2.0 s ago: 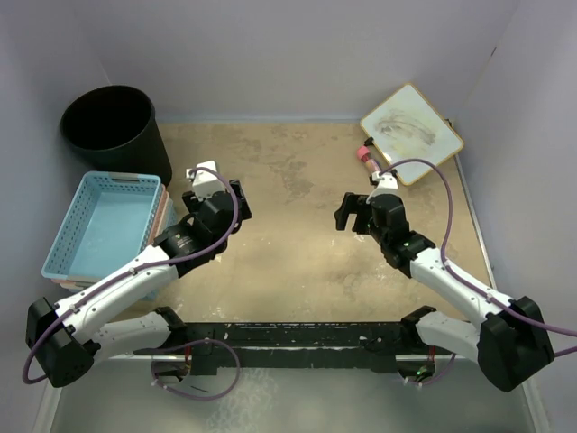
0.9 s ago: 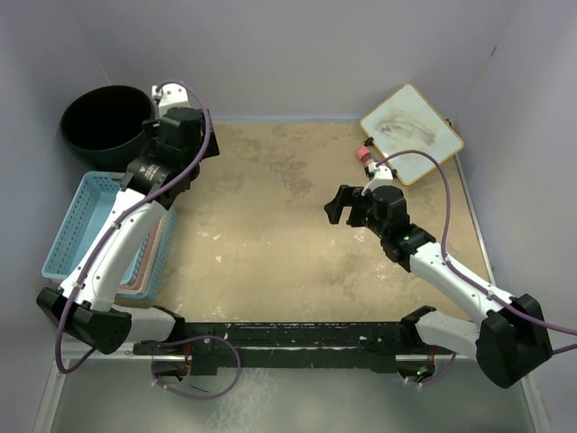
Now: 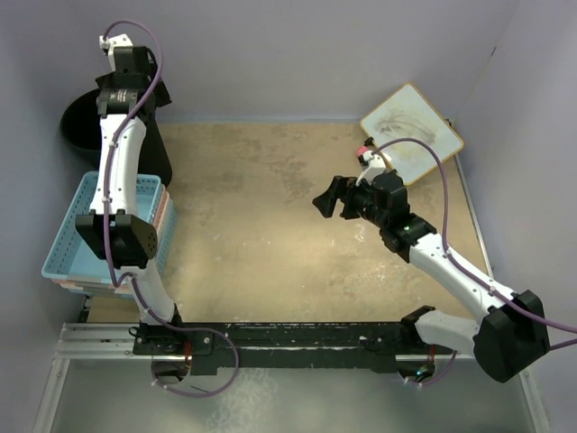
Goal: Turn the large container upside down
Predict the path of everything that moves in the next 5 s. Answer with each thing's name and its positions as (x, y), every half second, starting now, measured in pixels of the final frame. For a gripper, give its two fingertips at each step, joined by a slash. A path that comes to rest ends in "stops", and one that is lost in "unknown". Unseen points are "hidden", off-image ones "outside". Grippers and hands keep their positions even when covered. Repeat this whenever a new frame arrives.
large black bucket: (118, 139) (118, 139) (145, 140) (224, 142) (310, 163) (337, 202) (336, 211) (336, 211) (334, 210) (330, 209) (326, 208)
robot's left gripper: (125, 110)/(156, 99) (140, 119)/(160, 115) (171, 118)/(173, 118) (259, 116)/(261, 116) (305, 129)/(307, 128) (317, 168)/(318, 167) (306, 181)/(317, 177) (304, 175)/(322, 177) (287, 169)/(306, 172) (293, 171)/(296, 171) (294, 168)/(296, 169)
robot's right gripper: (314, 200)/(340, 198) (310, 199)/(336, 198) (311, 199)/(337, 198) (346, 191)/(378, 196) (387, 180)/(420, 191) (384, 179)/(416, 189) (371, 201)/(401, 210) (369, 205)/(395, 219) (367, 204)/(392, 218) (366, 204)/(391, 218) (367, 210)/(382, 218)

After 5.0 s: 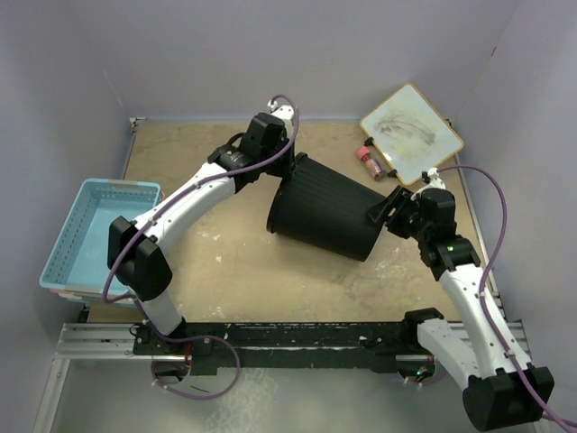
large black bucket: (326, 208) (325, 204) (331, 199) (335, 222) (337, 230) (339, 230) (342, 231) (400, 228) (408, 227) (415, 223) (441, 222)
robot's left gripper: (293, 168)/(296, 169) (296, 156)/(299, 157) (293, 158)/(296, 159) (307, 195)/(308, 195) (300, 196)/(305, 196) (257, 212)/(268, 215) (283, 233)/(297, 240) (356, 223)/(368, 231) (239, 151)/(265, 152) (146, 177)/(175, 168) (143, 192)/(168, 184)
robot's right gripper: (367, 210)/(382, 217) (375, 204)/(380, 206) (377, 176)/(382, 179) (355, 167)/(362, 170) (350, 170)/(366, 175) (391, 159)/(424, 167) (397, 161)/(432, 170) (400, 164)/(437, 170) (363, 170)/(394, 161) (321, 214)/(353, 207) (355, 203)/(390, 203)

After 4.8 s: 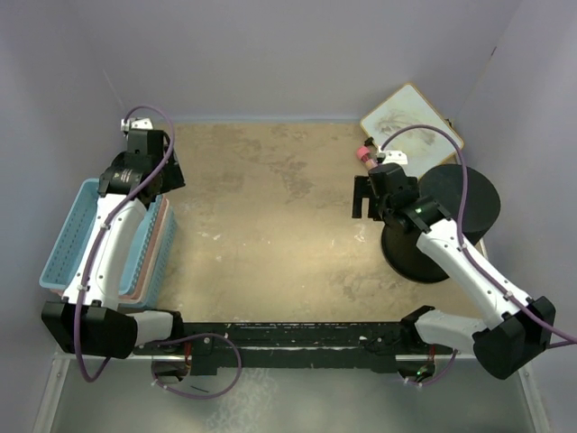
blue perforated basket: (103, 237) (103, 237) (136, 235) (153, 233) (156, 230) (150, 217) (168, 171) (277, 169) (338, 197) (330, 211) (332, 216)
pink perforated basket: (111, 244) (111, 244) (141, 242) (158, 239) (161, 237) (160, 234) stops
white perforated basket: (115, 247) (115, 247) (146, 246) (162, 243) (166, 241) (165, 238) stops
blue perforated basket: (123, 253) (123, 253) (151, 251) (166, 248) (170, 246) (170, 243) stops
robot's left gripper: (145, 189)/(173, 180) (147, 201)/(164, 196) (175, 196)/(178, 195) (188, 186)/(205, 182) (190, 211)/(199, 209) (179, 188)/(181, 188) (191, 144)/(194, 144) (298, 158)/(300, 158) (346, 180)/(347, 179) (331, 185)/(331, 184) (309, 184)/(313, 181)
robot's right gripper: (358, 206)/(393, 206) (343, 197)/(377, 197) (341, 197)/(374, 197) (341, 197)/(374, 197) (340, 197)/(374, 197) (341, 197)/(374, 197) (344, 196)/(378, 196) (375, 182)/(414, 183) stops

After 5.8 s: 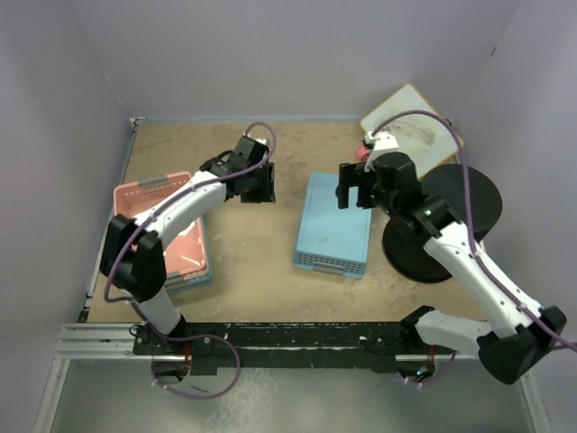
large black bucket: (443, 222) (443, 222) (449, 222) (471, 224) (471, 224) (471, 224) (473, 224) (482, 225) stops
blue perforated basket: (334, 225) (334, 225) (354, 225) (371, 226) (371, 226) (371, 226) (373, 226) (380, 226) stops
pink perforated basket: (160, 232) (160, 232) (160, 232) (159, 231) (152, 214) (170, 174) (224, 148) (250, 151) (273, 156) (307, 162) (319, 175)
robot's left gripper: (261, 200)/(273, 200) (172, 177)/(195, 171) (177, 196)/(202, 191) (188, 217)/(202, 215) (182, 199)/(184, 199) (182, 163)/(184, 163) (243, 139)/(245, 139) (254, 141)/(256, 140) (269, 147)/(270, 146) (310, 144)/(311, 143) (307, 159)/(307, 158)
robot's right gripper: (337, 190)/(371, 185) (274, 222)/(301, 210) (284, 229)/(312, 219) (303, 229)/(333, 221) (302, 227)/(332, 219) (301, 226)/(331, 219) (303, 231)/(333, 223) (315, 234)/(346, 227) (315, 221)/(347, 215) (324, 205)/(357, 200) (326, 204)/(360, 200)

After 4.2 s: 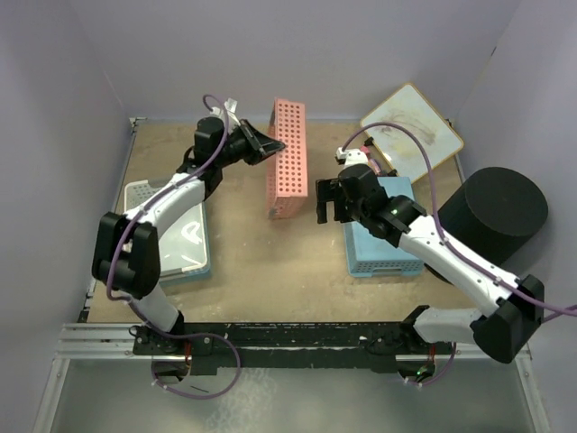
pink perforated basket: (287, 159) (322, 165) (317, 182) (316, 182) (313, 193) (313, 191) (310, 177) (309, 176) (305, 174) (285, 160) (277, 155)
robot's left gripper: (284, 146)/(284, 145) (311, 146)/(310, 145) (301, 165)/(301, 163) (282, 174)/(286, 170) (235, 195)/(250, 192) (188, 183)/(206, 179) (181, 187)/(199, 183) (193, 185)/(212, 183) (195, 186)/(213, 184) (180, 191)/(199, 188) (173, 191)/(192, 188)
robot's right gripper: (319, 209)/(352, 203) (324, 205)/(358, 200) (326, 204)/(360, 200) (325, 204)/(359, 200) (305, 218)/(335, 207) (287, 250)/(312, 236) (259, 213)/(285, 201) (311, 209)/(340, 204) (310, 211)/(339, 207) (254, 195)/(280, 189) (255, 204)/(279, 197)

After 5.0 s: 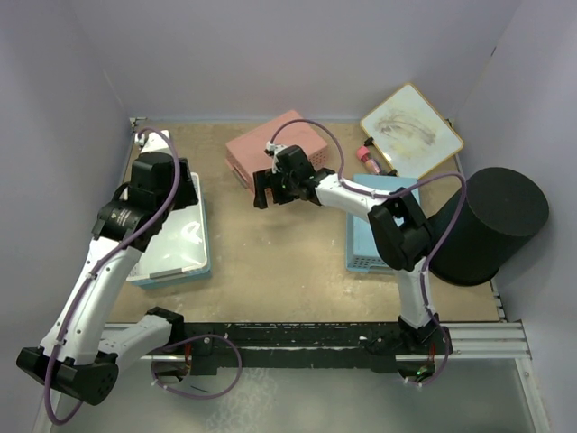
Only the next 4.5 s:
pink perforated basket: (277, 154) (271, 146) stops
white perforated basket: (166, 228) (166, 228) (166, 228) (165, 228) (163, 226) (140, 181) (184, 177) (252, 190) (316, 202) (313, 216)
blue perforated basket: (170, 235) (170, 235) (170, 235) (170, 235) (170, 235) (175, 226) stops
robot's left gripper: (173, 191)/(192, 188) (174, 199)/(196, 193) (185, 228)/(206, 224) (197, 225)/(203, 224) (199, 225)/(200, 224) (169, 171)/(171, 170) (232, 167)/(234, 167) (307, 194)/(308, 193) (306, 193)/(306, 192) (303, 207)/(303, 206)
robot's right gripper: (255, 205)/(279, 197) (230, 181)/(253, 174) (258, 196)/(282, 185) (278, 213)/(304, 204) (283, 209)/(310, 200) (286, 207)/(313, 199) (346, 180)/(378, 182) (361, 173)/(395, 177) stops

